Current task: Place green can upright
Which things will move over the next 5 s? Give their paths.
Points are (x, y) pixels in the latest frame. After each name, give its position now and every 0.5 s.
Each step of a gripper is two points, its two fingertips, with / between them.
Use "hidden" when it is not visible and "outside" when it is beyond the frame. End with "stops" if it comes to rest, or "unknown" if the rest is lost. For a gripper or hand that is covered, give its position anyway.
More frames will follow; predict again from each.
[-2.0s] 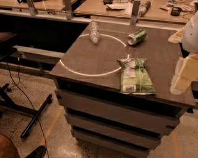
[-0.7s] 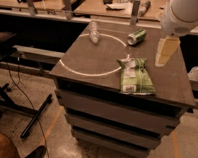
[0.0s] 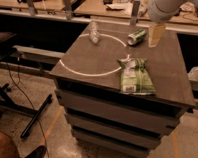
robot gripper with yellow fingers: (147, 6)/(152, 46) (143, 5)/(152, 44) (131, 1)/(152, 40) (129, 0)/(152, 30) (127, 0)/(153, 20) (130, 0)/(157, 18) (133, 0)/(159, 20) (138, 4)/(164, 27) (143, 8)/(168, 34) (141, 7)/(164, 35) (140, 4)/(160, 35)

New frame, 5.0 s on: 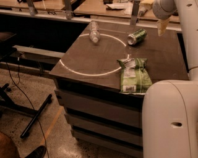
robot gripper with yellow fingers: (140, 4)/(160, 35) (138, 4)/(159, 34) (137, 9)/(158, 37) (136, 15)/(157, 41) (133, 20)/(156, 43) (132, 21)/(156, 43) (131, 20)/(156, 41) (130, 21)/(156, 41) (129, 23)/(155, 41) (128, 24)/(155, 42) (126, 25)/(154, 42)

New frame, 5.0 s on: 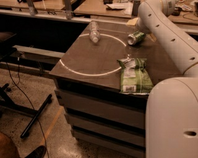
green soda can: (137, 37) (137, 37) (137, 37) (137, 37) (137, 37) (138, 37) (139, 36) (141, 31) (144, 26) (144, 23) (143, 23)
robot gripper with yellow fingers: (126, 25)/(154, 42) (128, 27)/(151, 41) (130, 29)/(149, 41) (130, 30)/(148, 40) (132, 31)/(146, 39) (133, 32)/(145, 39) (134, 31)/(145, 38) (136, 26)/(148, 32) (140, 18)/(151, 27) (140, 14)/(151, 25) (139, 13)/(149, 25)

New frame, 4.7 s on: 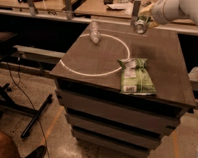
green soda can: (143, 23) (143, 22) (149, 20) (155, 18) (155, 17) (156, 16) (158, 15) stops
robot gripper with yellow fingers: (139, 14)/(149, 26) (139, 13)/(149, 25) (147, 10)/(155, 22) (154, 7)/(160, 19) (153, 7)/(159, 17) (155, 6)/(160, 14) (156, 5)/(161, 11) (156, 4)/(161, 9) (155, 4)/(160, 8) (155, 5)/(160, 6) (155, 6)/(160, 6)

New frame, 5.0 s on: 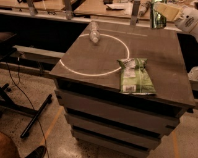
green soda can: (158, 14) (160, 16) (161, 17) (159, 19) (157, 23) (156, 29) (155, 34) (154, 38) (152, 42) (151, 45) (151, 47)
robot gripper with yellow fingers: (155, 6)/(160, 6) (156, 12)/(161, 7) (155, 14)/(161, 6) (153, 17)/(159, 8) (152, 22)/(157, 12) (150, 27)/(155, 18) (149, 33)/(153, 23) (147, 38)/(151, 27) (146, 41)/(150, 31) (145, 44)/(149, 34) (145, 46)/(149, 37)

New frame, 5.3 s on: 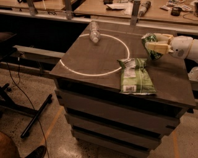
green soda can: (152, 47) (154, 46) (155, 45) (155, 44) (155, 43) (155, 43) (154, 44) stops
robot gripper with yellow fingers: (146, 45)/(150, 36) (148, 44)/(152, 36) (149, 42)/(154, 35) (150, 41)/(154, 33) (150, 40)/(154, 33) stops

